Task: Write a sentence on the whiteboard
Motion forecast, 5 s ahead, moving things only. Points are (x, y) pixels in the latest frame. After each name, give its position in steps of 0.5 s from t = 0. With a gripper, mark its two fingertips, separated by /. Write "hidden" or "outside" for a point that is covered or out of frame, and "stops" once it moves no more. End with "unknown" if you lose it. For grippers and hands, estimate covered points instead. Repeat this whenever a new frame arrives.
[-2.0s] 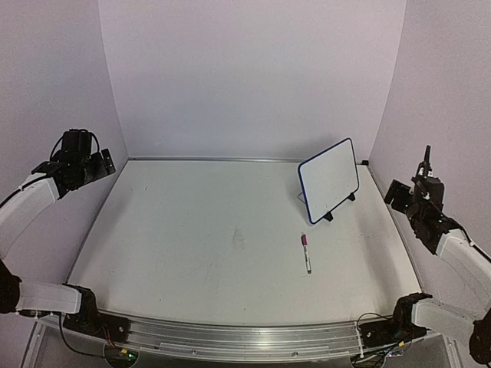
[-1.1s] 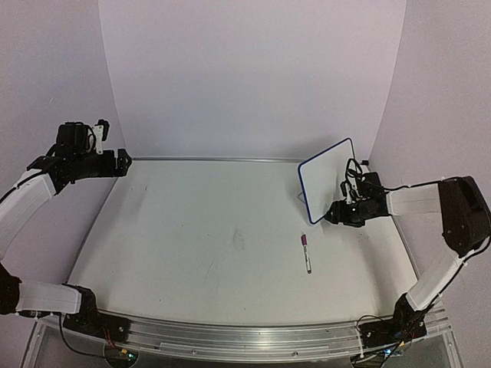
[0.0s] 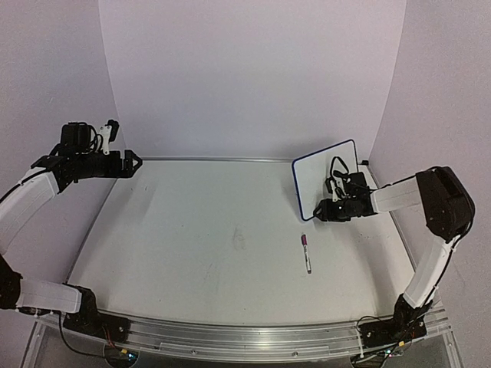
blue-framed whiteboard on stand: (325, 179) (324, 183) (316, 183) (300, 186) (263, 193) (246, 198) stops
right gripper: (314, 215)/(317, 212) (302, 219)/(306, 216) (296, 220)/(300, 217) (281, 223)/(285, 221) (245, 234)/(250, 232) (228, 242)/(235, 239) (226, 245)/(239, 240) (260, 233)/(273, 228) (303, 238)/(318, 237) (303, 245)/(312, 244) (303, 250)/(307, 249)

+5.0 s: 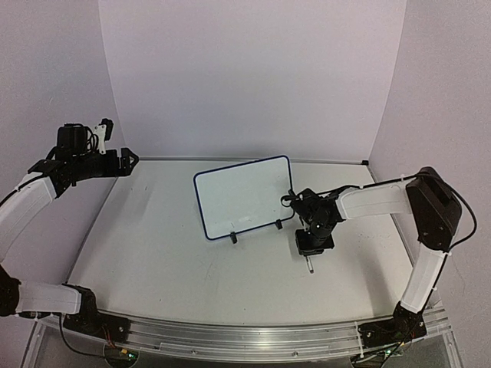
white marker: (307, 256) (281, 226) (253, 214) (247, 214) (245, 212) (244, 208) (239, 186) (235, 165) (234, 159) stops
magenta marker cap: hidden (269, 207) (237, 195) (229, 197) (228, 195) (226, 192) (218, 173) (209, 154) (206, 149) stops
left gripper: (139, 159)/(135, 158) (181, 161)/(178, 159) (217, 172)/(213, 169) (233, 186)/(228, 182) (234, 189)/(229, 186) (231, 186)/(228, 183) (221, 167)/(219, 164) (211, 148)/(209, 145) (208, 143)/(206, 139) stops
right gripper: (303, 250)/(308, 249) (277, 224)/(281, 221) (249, 213)/(252, 209) (242, 214)/(245, 210) (242, 212)/(245, 208) (242, 207)/(245, 203) (243, 190)/(246, 186) (245, 173)/(247, 169) (241, 164)/(243, 160) (235, 164)/(237, 160) (234, 163)/(236, 159)

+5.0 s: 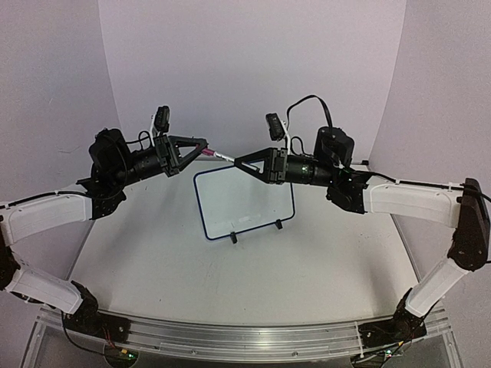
right gripper: (234, 163)/(236, 159) (234, 160)/(236, 156) (235, 162)/(237, 158) (234, 168)/(235, 164) (231, 165)/(233, 161) (227, 162)/(228, 158) (225, 158)/(226, 155) (226, 156)/(227, 151) (226, 156)/(227, 151) (224, 158)/(226, 154) (224, 159)/(225, 155)

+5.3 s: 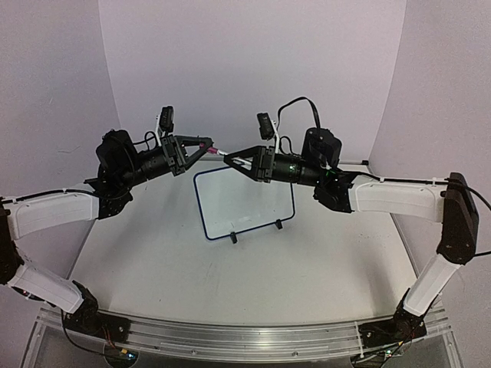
white marker: (234, 158) (233, 158) (233, 159) (232, 159) (250, 167) (264, 175) (269, 182) (263, 189) (262, 189) (265, 186) (268, 185)
magenta marker cap: (209, 149) (208, 150) (207, 151) (205, 153) (176, 134) (163, 172) (165, 232) (170, 249) hidden (163, 244) (163, 244)
left gripper: (213, 143)/(210, 140) (211, 144)/(209, 141) (210, 147)/(208, 143) (209, 148)/(207, 145) (179, 129)/(177, 126) (166, 168)/(164, 165) (170, 230)/(167, 226) (176, 248)/(173, 244) (173, 248)/(164, 236) (169, 228)/(156, 211) (177, 185)/(161, 168)
right gripper: (223, 160)/(225, 156) (223, 159)/(225, 155) (223, 159)/(224, 155) (222, 159)/(224, 155) (245, 166)/(247, 162) (261, 175)/(262, 171) (265, 183)/(266, 179) (259, 189)/(260, 186) (258, 190)/(259, 186) (261, 187)/(263, 184) (264, 186)/(266, 182)

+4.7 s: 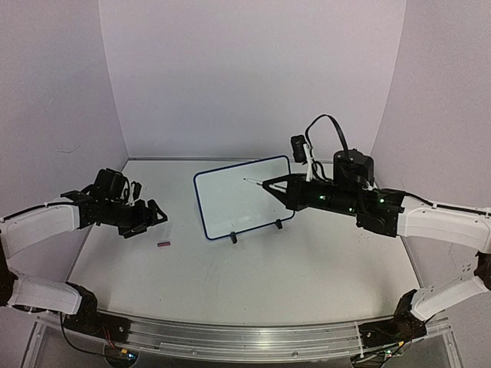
white marker: (266, 185) (269, 185) (247, 189) (236, 191) (226, 184) (224, 185) (223, 186) (224, 184) (222, 184) (218, 190) (218, 191)
left gripper: (167, 219)/(153, 202) (182, 170)/(165, 154) (196, 181)/(179, 164) (201, 187)/(198, 181) (200, 188)/(199, 184) stops
right gripper: (262, 186)/(264, 182) (265, 186)/(267, 182) (244, 191)/(246, 188) (233, 192)/(235, 189) (222, 185)/(223, 182) (220, 186)/(222, 183) (220, 186)/(221, 183) (220, 185)/(221, 181) (218, 185)/(220, 181) (214, 191)/(216, 187) (214, 191)/(216, 188)

